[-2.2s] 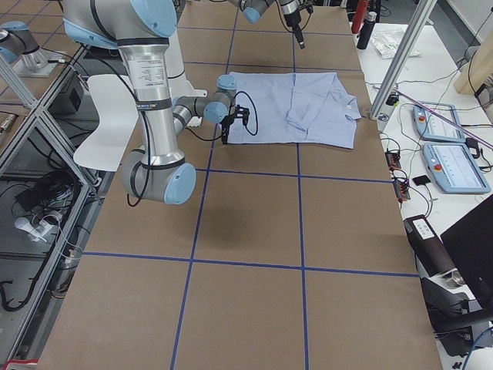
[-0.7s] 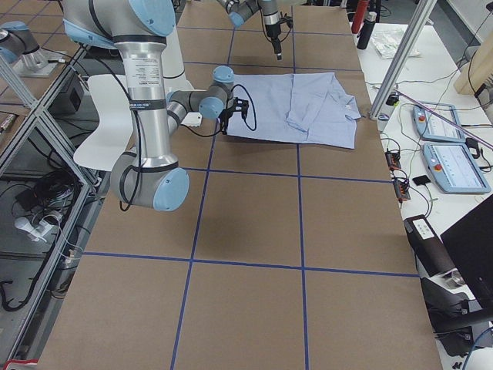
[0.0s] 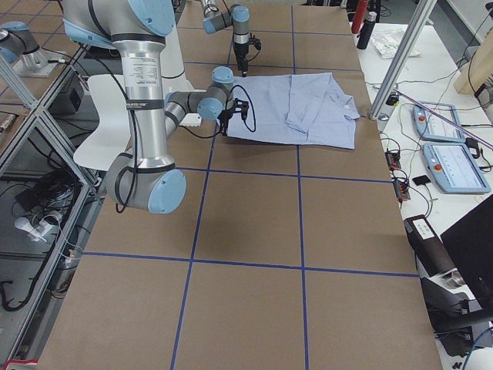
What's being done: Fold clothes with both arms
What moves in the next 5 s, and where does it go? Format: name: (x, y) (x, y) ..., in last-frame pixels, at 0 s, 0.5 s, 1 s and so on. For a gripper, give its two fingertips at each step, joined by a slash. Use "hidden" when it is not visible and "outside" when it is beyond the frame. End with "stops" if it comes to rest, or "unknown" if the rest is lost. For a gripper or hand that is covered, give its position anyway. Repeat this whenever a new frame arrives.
light blue shirt: (291, 109) (291, 109) (291, 109) (291, 109) (291, 109) (291, 109) (286, 110) (277, 110) (268, 111) (262, 114) (261, 117)
robot's left gripper: (240, 71)/(244, 78) (231, 75)/(235, 81) (230, 75)/(233, 81) (229, 77)/(231, 81) (226, 76)/(227, 79) (226, 77)/(226, 77) (226, 77)/(226, 77) (221, 70)/(221, 70) (207, 65)/(207, 65) (199, 63)/(199, 64) (208, 63)/(208, 63)
robot's right gripper: (225, 135)/(225, 135) (225, 134)/(225, 134) (226, 133)/(226, 133) (226, 133)/(226, 133) (227, 134)/(227, 134) (226, 134)/(226, 134) (227, 132)/(227, 132) (218, 131)/(218, 131) (199, 128)/(199, 129) (184, 125)/(184, 125) (202, 123)/(202, 124)

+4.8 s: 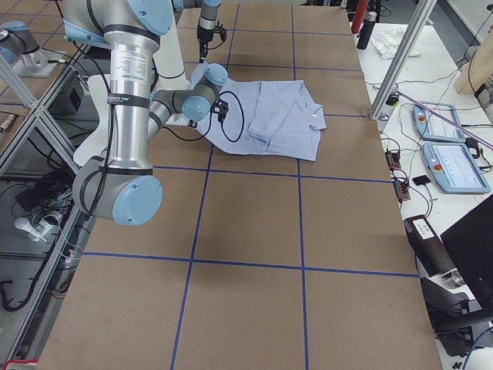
light blue shirt: (259, 116) (266, 117) (273, 118) (282, 116) (285, 116) (286, 116) (287, 116) stops
robot's left gripper: (202, 64)/(202, 64) (222, 64)/(222, 64) (248, 63)/(248, 63) (273, 59)/(273, 59) (288, 60)/(288, 60) (300, 63)/(300, 63) (306, 70)/(306, 70) (306, 71)/(306, 71) (306, 72)/(306, 72) (306, 70)/(307, 73) (305, 66)/(309, 72)
robot's right gripper: (190, 125)/(190, 126) (222, 118)/(222, 119) (256, 117)/(255, 117) (288, 118)/(288, 118) (301, 118)/(301, 119) (311, 121)/(311, 121) (318, 132)/(318, 132) (318, 140)/(318, 140) (317, 141)/(317, 142) (317, 140)/(317, 143) (318, 135)/(315, 151)

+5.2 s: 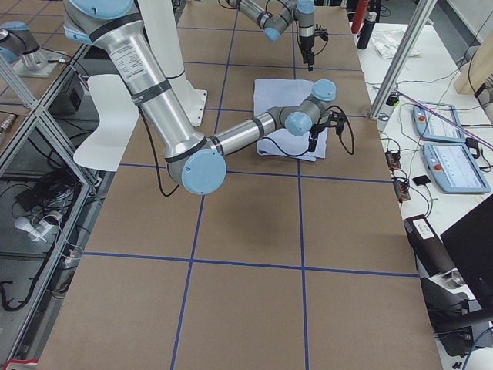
light blue shirt: (290, 119) (290, 119) (290, 119) (290, 119) (290, 119) (278, 126) (263, 134) (249, 141) (235, 144) (222, 145) (221, 145)
robot's left gripper: (305, 64)/(310, 71) (305, 61)/(310, 68) (304, 60)/(309, 66) (304, 59)/(309, 66) (304, 59)/(309, 65) (304, 58)/(309, 64) (303, 56)/(308, 62) (302, 53)/(307, 59) (299, 54)/(305, 60) (298, 55)/(303, 60) (282, 61)/(286, 67)
robot's right gripper: (313, 134)/(310, 151) (286, 135)/(283, 153) (266, 141)/(264, 157) (261, 141)/(260, 156) (260, 145)/(260, 150) (259, 143)/(259, 143) (235, 144)/(235, 144) (198, 148)/(198, 148) (167, 141)/(167, 141) (167, 136)/(165, 140) (206, 116)/(199, 132)

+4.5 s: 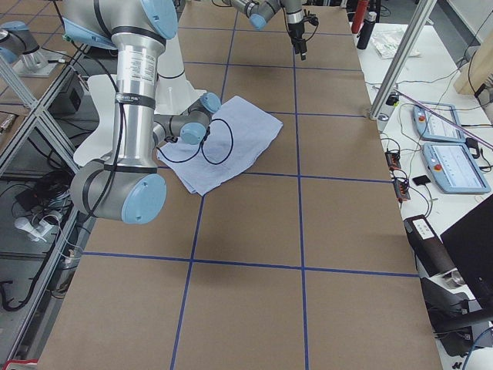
robot's left gripper: (297, 55)/(303, 60) (280, 62)/(284, 68) (248, 80)/(252, 86) (234, 92)/(237, 99) (234, 95)/(237, 102) (234, 97)/(236, 102) (234, 98)/(237, 103) (234, 98)/(237, 103) (234, 96)/(237, 103) (234, 97)/(237, 103) (235, 100)/(235, 101)
robot's right gripper: (168, 135)/(166, 140) (209, 115)/(202, 131) (252, 94)/(245, 113) (264, 86)/(257, 106) stops

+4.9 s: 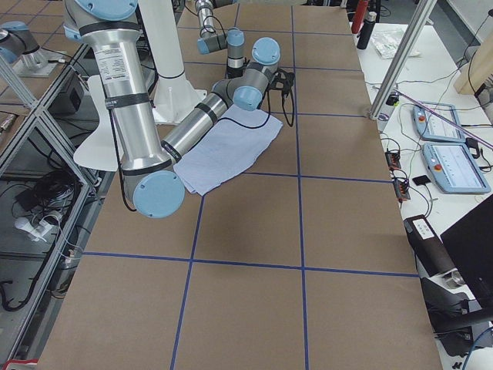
light blue shirt: (221, 145) (229, 141) (238, 136) (255, 131) (271, 126) (283, 123) (285, 123) stops
robot's left gripper: (235, 100)/(236, 101) (239, 99)/(239, 99) (266, 91)/(266, 92) (297, 91)/(298, 91) (319, 94)/(319, 94) (329, 92)/(329, 92) (334, 89)/(334, 89) (333, 86)/(338, 88) (314, 79)/(320, 83) (283, 79)/(289, 82) (252, 92)/(259, 95)
robot's right gripper: (266, 86)/(259, 106) (266, 86)/(260, 106) (268, 85)/(261, 105) (270, 84)/(263, 105) (272, 85)/(265, 106) (274, 86)/(267, 106) (275, 86)/(268, 107) (275, 87)/(268, 107) (276, 89)/(268, 109) (274, 90)/(266, 110) (273, 92)/(267, 112)

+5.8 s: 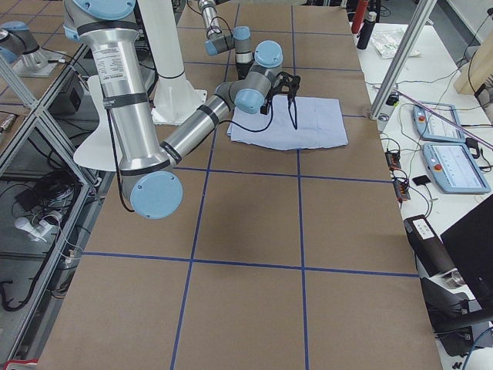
robot's left gripper: (245, 95)/(250, 99) (242, 97)/(247, 101) (238, 96)/(241, 99) (236, 97)/(239, 101) stops
robot's right gripper: (273, 92)/(267, 112) (273, 92)/(267, 112) (273, 92)/(267, 112) (273, 92)/(267, 112) (273, 94)/(266, 113) (263, 100)/(256, 118) (250, 112)/(240, 125) (244, 116)/(233, 127) (243, 122)/(232, 132) (242, 123)/(230, 133) (239, 125)/(228, 134)

